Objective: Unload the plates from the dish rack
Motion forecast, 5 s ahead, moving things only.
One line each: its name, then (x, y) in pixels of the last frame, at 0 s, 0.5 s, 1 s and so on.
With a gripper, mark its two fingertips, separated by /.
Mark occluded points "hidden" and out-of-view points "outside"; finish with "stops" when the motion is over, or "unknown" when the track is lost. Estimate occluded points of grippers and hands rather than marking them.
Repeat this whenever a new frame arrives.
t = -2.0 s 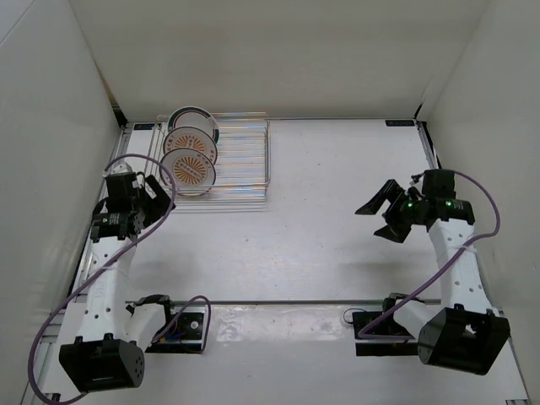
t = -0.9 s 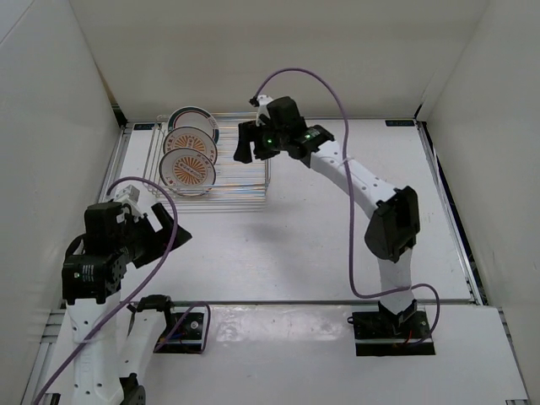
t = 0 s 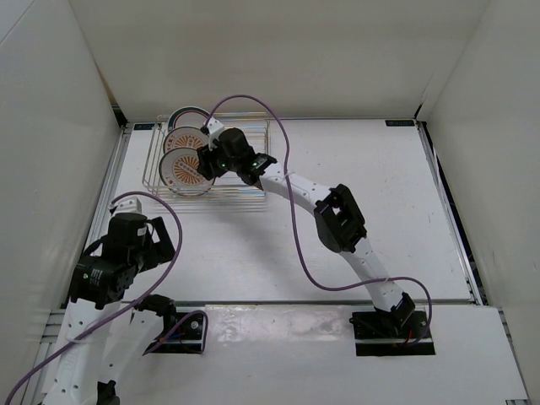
white plate with orange sunburst: (187, 171) (188, 171) (188, 170) (188, 170) (188, 170) (185, 171) (188, 179) (194, 190) (219, 249) stops
robot's left gripper: (138, 259)/(170, 248) (133, 259)/(165, 248) (130, 261)/(162, 248) (128, 262)/(160, 249) (127, 264)/(158, 250) (130, 269)/(161, 255) (132, 273)/(162, 260) (133, 273)/(164, 260) (139, 268)/(168, 252) (144, 272)/(170, 254) (145, 274)/(172, 256)
robot's right gripper: (199, 169)/(209, 162) (200, 163)/(204, 160) (200, 139)/(216, 132) (198, 157)/(210, 151) (202, 168)/(208, 165) (202, 167)/(203, 167) (203, 147)/(204, 147) (216, 185)/(216, 185) (237, 246)/(237, 246) (237, 254)/(242, 256) (239, 247)/(252, 249)

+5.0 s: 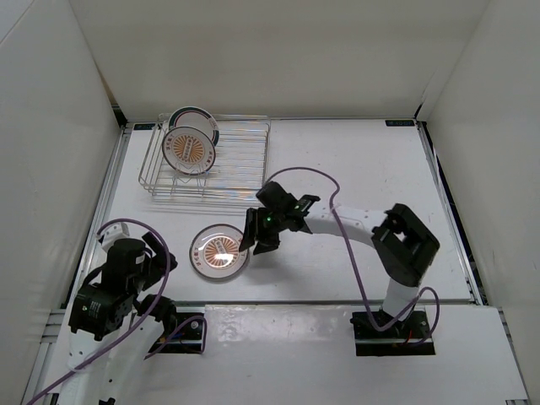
robot's left gripper: (145, 274)/(172, 256) (160, 268)/(190, 259) (161, 266)/(191, 264) (155, 272)/(185, 268) (153, 268)/(184, 263) (150, 267)/(181, 261) (149, 269)/(179, 262) (149, 271)/(179, 263) (146, 270)/(177, 261) (145, 266)/(176, 259) (145, 265)/(176, 258)
robot's right gripper: (239, 249)/(252, 252) (202, 175)/(213, 163) (206, 157)/(219, 150) (199, 144)/(210, 139) (204, 146)/(208, 144) (209, 148)/(209, 148) (210, 139)/(210, 139) (209, 133)/(219, 128) (211, 151)/(218, 147) (209, 155)/(213, 153) (210, 151)/(210, 151)

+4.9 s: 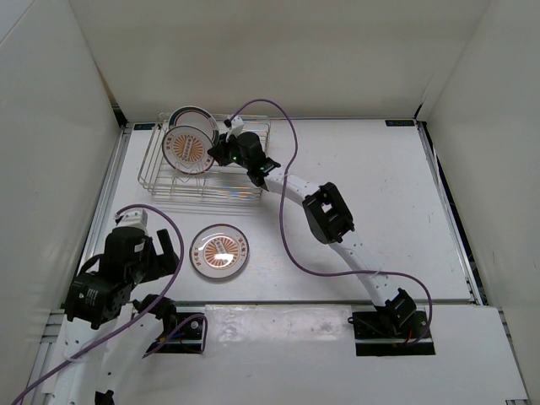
white plate with orange sunburst: (188, 149) (188, 149) (189, 123) (212, 155) (221, 219) (223, 247) (220, 249) stops
robot's left gripper: (145, 265)/(176, 258) (145, 266)/(177, 258) (149, 274)/(178, 265) (148, 275)/(177, 265) (146, 277)/(175, 264) (144, 276)/(173, 262) (141, 275)/(169, 260) (145, 272)/(173, 258) (179, 195)/(207, 188) (152, 141)/(167, 128) (163, 119)/(180, 118)
robot's right gripper: (210, 151)/(210, 151) (210, 150)/(210, 150) (212, 126)/(212, 126) (238, 152)/(238, 152) (249, 240)/(249, 240) (244, 246)/(244, 246) (232, 241)/(250, 249) (255, 228)/(276, 231) (288, 215)/(315, 208) (308, 209)/(334, 194) (325, 210)/(349, 194)

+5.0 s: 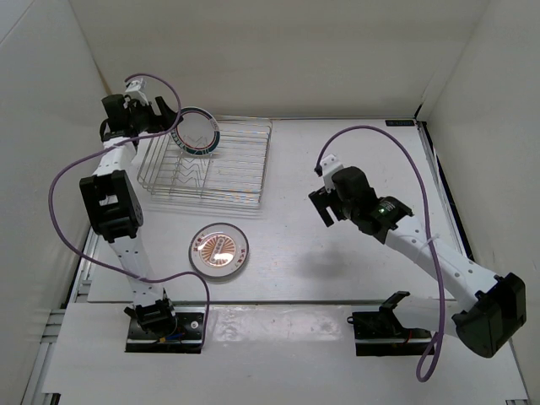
white plate with green rim: (195, 131) (195, 131) (195, 130) (197, 127) (195, 121) (182, 100) (195, 89) (294, 162) (304, 237) (305, 247) (305, 247)
robot's left gripper: (163, 119)/(181, 118) (168, 119)/(185, 119) (173, 127)/(185, 126) (175, 132)/(176, 131) (174, 130)/(175, 130) (165, 120)/(166, 119) (171, 102)/(171, 102) (270, 153)/(270, 153) (277, 241)/(277, 241) (275, 243)/(288, 237) (212, 176)/(239, 171)
robot's right gripper: (325, 209)/(349, 194) (330, 200)/(357, 188) (338, 200)/(367, 192) (337, 200)/(367, 193) (336, 203)/(366, 196) (333, 204)/(362, 197) (350, 207)/(381, 208) (367, 222)/(399, 226) (382, 246)/(412, 252) (383, 249)/(414, 252) (377, 251)/(408, 253)

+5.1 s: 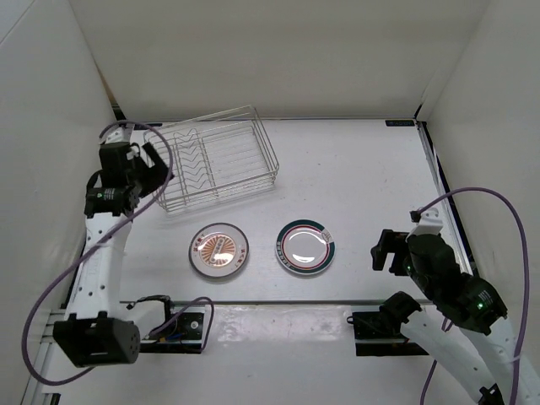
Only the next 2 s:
robot's left gripper: (146, 187)/(172, 172) (143, 210)/(165, 196) (153, 197)/(159, 192) (141, 187)/(157, 173) (130, 178)/(150, 161)
robot's right gripper: (373, 249)/(403, 250) (364, 245)/(395, 241) (364, 243)/(395, 238) (361, 239)/(391, 234) (357, 231)/(388, 226)

